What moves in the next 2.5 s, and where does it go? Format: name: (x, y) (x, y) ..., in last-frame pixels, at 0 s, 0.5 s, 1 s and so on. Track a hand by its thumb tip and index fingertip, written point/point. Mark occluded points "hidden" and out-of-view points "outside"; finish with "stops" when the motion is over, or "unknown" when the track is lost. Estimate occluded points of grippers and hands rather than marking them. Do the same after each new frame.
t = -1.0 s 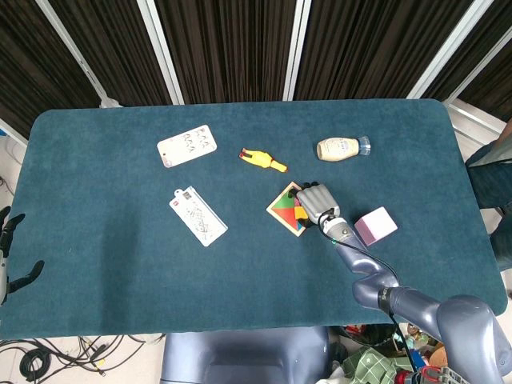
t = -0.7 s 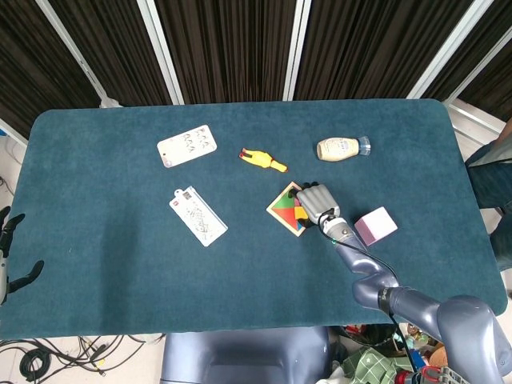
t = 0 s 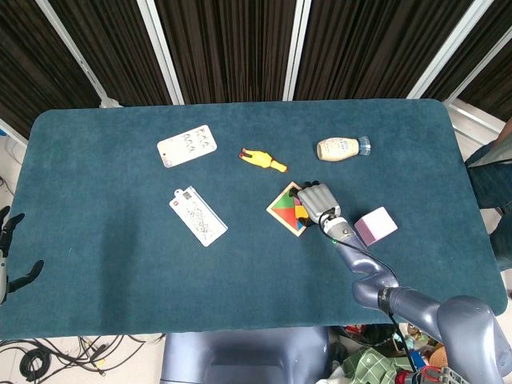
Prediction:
left robot hand: (42, 262)/(23, 214) (42, 262)/(22, 214) (41, 262)/(22, 214) (42, 262)/(24, 214) (46, 263)/(28, 216) (51, 268)/(37, 221)
right robot hand: (299, 219)/(290, 194) (300, 219)/(290, 194) (298, 219)/(288, 194) (341, 220)/(334, 184) (407, 253)/(408, 214) (427, 270)/(430, 231)

